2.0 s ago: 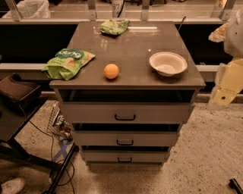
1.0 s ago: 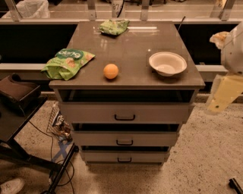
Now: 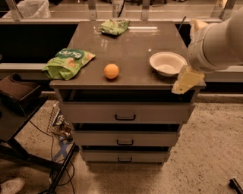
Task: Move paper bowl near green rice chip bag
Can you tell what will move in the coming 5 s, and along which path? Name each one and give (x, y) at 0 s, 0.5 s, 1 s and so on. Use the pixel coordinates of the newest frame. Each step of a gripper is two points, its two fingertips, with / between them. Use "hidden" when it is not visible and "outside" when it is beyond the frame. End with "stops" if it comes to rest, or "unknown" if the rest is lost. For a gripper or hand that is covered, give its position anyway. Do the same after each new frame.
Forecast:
white paper bowl: (168, 64) (168, 64) (168, 64) (168, 64) (168, 64) (168, 64) (168, 64) (168, 64) (170, 49) (170, 35) (165, 39)
robot gripper: (191, 22)/(174, 92) (200, 20)/(178, 89) (199, 31)/(177, 95) (193, 30)/(174, 89) (185, 34)/(168, 89) (177, 41)/(165, 89) (170, 54)/(164, 87) (169, 56)/(165, 86) (169, 55)/(167, 72) (169, 52)/(169, 57) (169, 51)/(169, 56)

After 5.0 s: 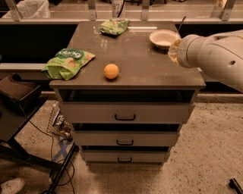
white paper bowl: (165, 39) (165, 40) (165, 40) (165, 40) (165, 40) (165, 40) (165, 40) (165, 40) (166, 36) (167, 31) (168, 28)
robot gripper: (169, 51)/(169, 56) (170, 45)/(168, 59) (175, 27)/(168, 68) (177, 12)/(167, 63) (177, 7)/(168, 56) (178, 3)/(168, 53) (174, 0)/(164, 50) (168, 9)/(159, 50) (164, 18)/(158, 46) (161, 26)/(159, 39) (160, 29)/(159, 37)

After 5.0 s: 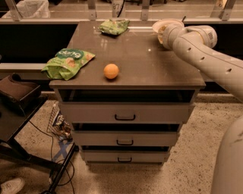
white paper bowl: (168, 28) (167, 27) (163, 22) (158, 15) (144, 3) (130, 3) (124, 3) (108, 12) (98, 24) (92, 38) (89, 43)
robot gripper: (160, 29)/(159, 37) (159, 28)/(158, 35) (155, 23)/(154, 31) (150, 15)/(149, 21) (134, 0)/(134, 6) (125, 2)/(125, 6) (121, 2)/(121, 6) (110, 12)/(110, 18) (102, 25)/(101, 31) (95, 38)/(95, 43) (92, 43)/(92, 48)

